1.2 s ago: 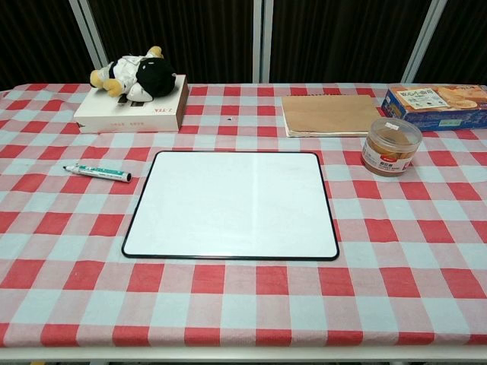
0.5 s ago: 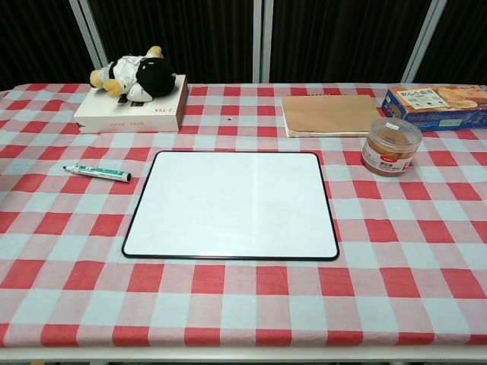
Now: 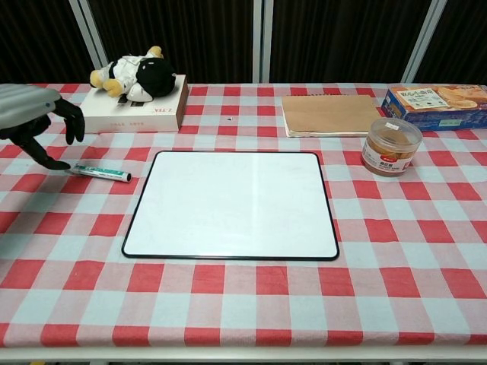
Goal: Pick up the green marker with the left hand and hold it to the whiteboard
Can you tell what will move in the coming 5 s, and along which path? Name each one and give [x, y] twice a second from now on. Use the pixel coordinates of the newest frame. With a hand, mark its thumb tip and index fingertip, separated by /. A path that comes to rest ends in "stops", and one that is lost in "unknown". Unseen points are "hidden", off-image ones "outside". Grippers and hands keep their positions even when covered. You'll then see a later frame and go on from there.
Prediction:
green and white marker: [98, 173] [98, 173] [99, 173] [113, 164] [148, 143] [187, 134] [191, 164] [198, 175] [227, 182] [230, 167] [201, 182]
five-fingered robot hand: [68, 167]/[70, 143] [92, 177]/[91, 161] [98, 178]/[93, 167] [113, 169]/[105, 160] [149, 146]/[138, 143] [187, 138]/[177, 135] [190, 170]/[180, 165] [198, 181]/[188, 174] [227, 189]/[216, 182] [227, 175]/[217, 167] [199, 189]/[189, 182]

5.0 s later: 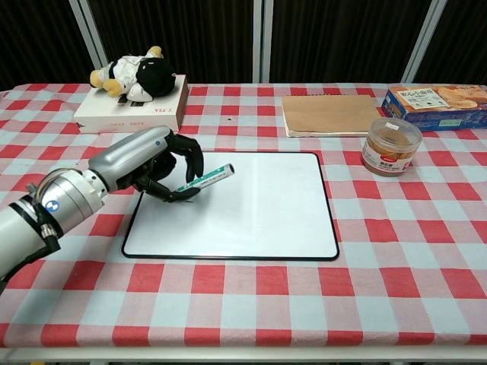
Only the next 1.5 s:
green and white marker: [201, 182] [218, 192] [216, 169] [177, 132]
five-fingered robot hand: [199, 189]/[189, 182] [218, 198]/[207, 190] [215, 176]/[205, 167] [174, 138]/[164, 130]

